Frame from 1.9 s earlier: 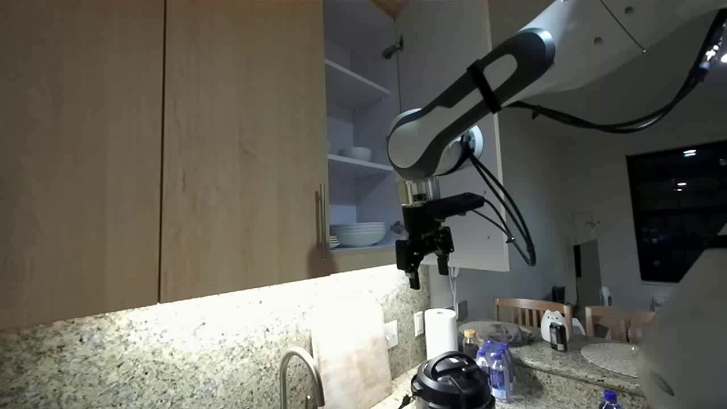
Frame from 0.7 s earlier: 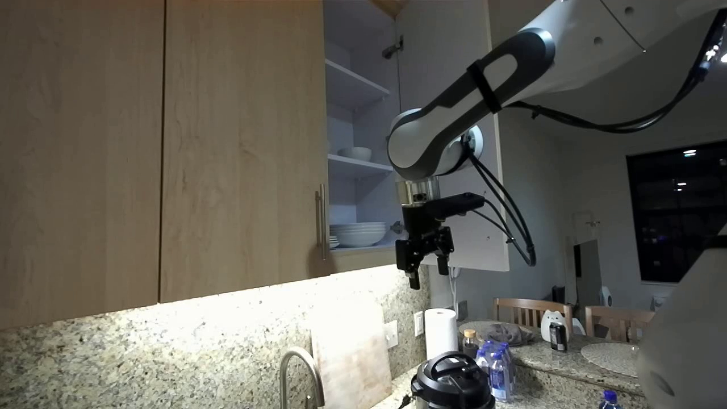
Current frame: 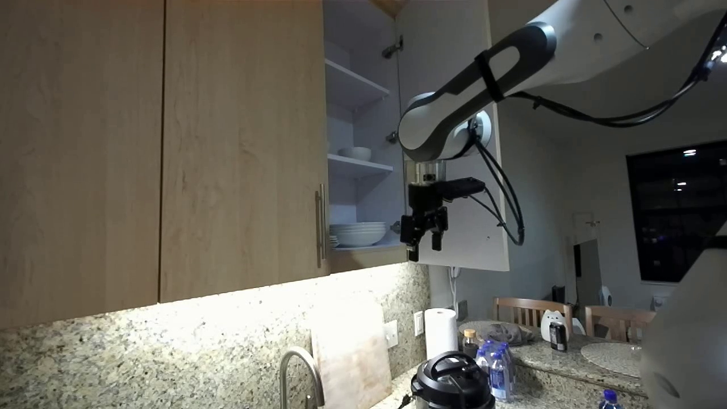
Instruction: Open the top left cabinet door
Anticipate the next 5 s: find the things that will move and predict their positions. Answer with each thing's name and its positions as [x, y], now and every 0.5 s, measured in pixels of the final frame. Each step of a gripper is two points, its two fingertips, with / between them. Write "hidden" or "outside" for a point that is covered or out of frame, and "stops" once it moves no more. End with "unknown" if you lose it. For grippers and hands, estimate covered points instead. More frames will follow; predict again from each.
gripper: [437, 250]/[415, 260] [400, 223]/[387, 231] [357, 211]/[349, 214] [341, 210]/[338, 211] [330, 212]/[329, 211] [323, 212]/[322, 210] [323, 212]/[323, 210] [323, 215]/[323, 213] [321, 216]/[319, 213] [318, 221]/[315, 218] [316, 227]/[309, 222]

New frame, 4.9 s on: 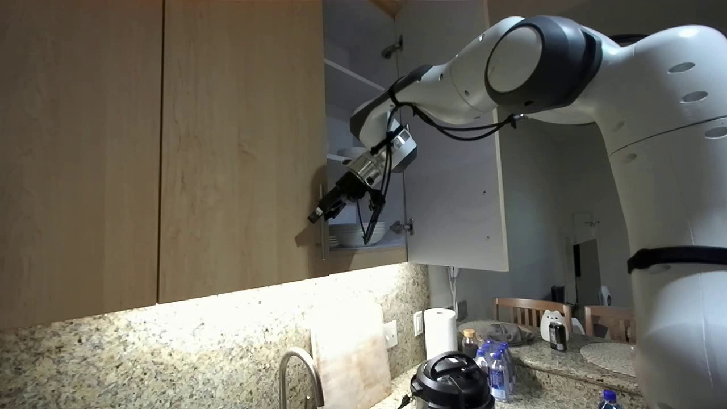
gripper: [317, 226]/[311, 222] [311, 226]/[297, 218] [311, 226]/[296, 218] [317, 225]/[301, 217] [324, 224]/[305, 217] [338, 244]/[317, 238] [336, 251]/[313, 244] [347, 226]/[327, 223] [348, 204]/[334, 202] [338, 201]/[329, 197] [327, 214]/[317, 210]

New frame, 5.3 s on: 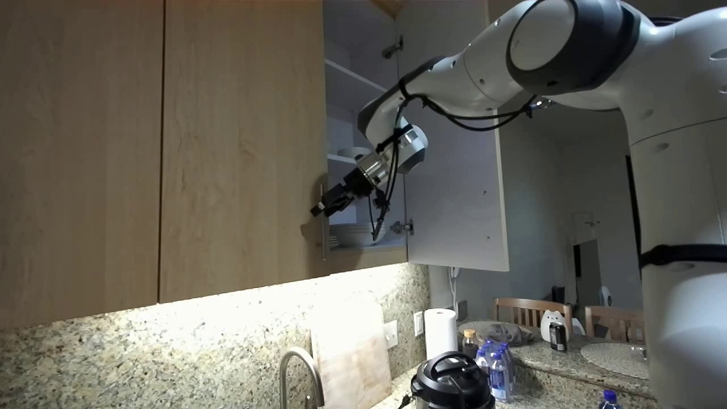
wooden cabinet door with metal handle: [244, 144] [244, 144] [245, 144] [246, 144] [247, 144] [247, 144] [249, 144] [251, 144] [254, 145] stops
gripper: [322, 218]/[313, 214] [316, 220]/[305, 215] [313, 222]/[298, 217] [316, 221]/[301, 216] [319, 222]/[305, 219] [319, 224]/[306, 223] [320, 227]/[308, 228] [323, 227]/[313, 229] [328, 226]/[317, 226] [332, 225]/[319, 224] [337, 225]/[323, 224]

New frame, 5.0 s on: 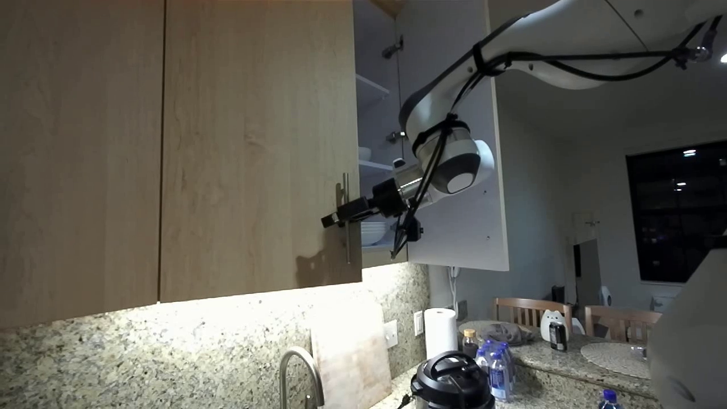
gripper: [337, 225]/[323, 224] [337, 225]/[324, 222] [342, 222]/[323, 219] [345, 220]/[326, 214] [342, 219]/[329, 214] [337, 219]/[325, 215] [334, 219]/[323, 215] [337, 218]/[326, 215] [339, 217]/[325, 214] [338, 217]/[317, 214] [338, 215]/[311, 210]

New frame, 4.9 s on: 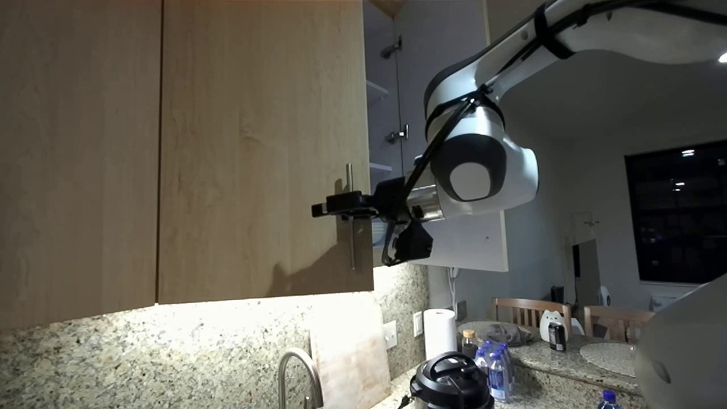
gripper: [338, 216]/[313, 211] [337, 214]/[306, 207] [336, 212]/[301, 205] [336, 208]/[302, 198] [352, 197]/[317, 182] [394, 179]/[362, 163] [410, 165]/[374, 160] [453, 160]/[417, 160] [445, 159]/[413, 157] [418, 167]/[388, 167] [403, 167]/[373, 168]

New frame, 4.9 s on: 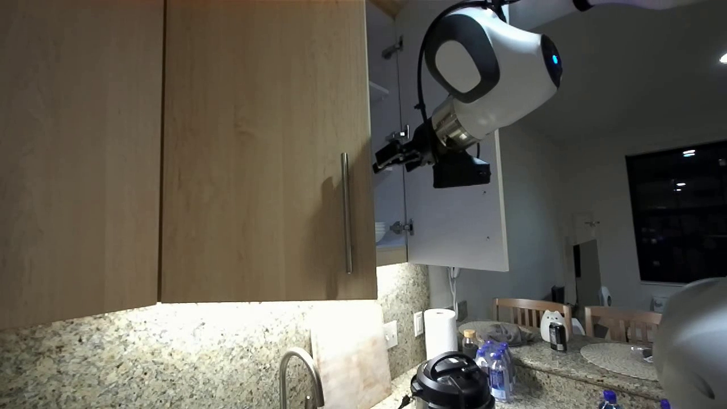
wooden cabinet door with metal handle: [267, 151] [266, 152] [265, 154] [263, 156] [253, 160] [239, 163] [228, 166] [234, 165] [248, 161] [255, 159] [256, 159]
gripper: [405, 167]/[375, 168] [395, 169]/[366, 171] [387, 170]/[357, 173] [364, 166]/[333, 172] [338, 161]/[306, 171] [316, 153]/[281, 168] [296, 151]/[259, 169] [308, 149]/[272, 165] [362, 166]/[332, 178] [396, 196]/[369, 208] [419, 265]/[395, 283]

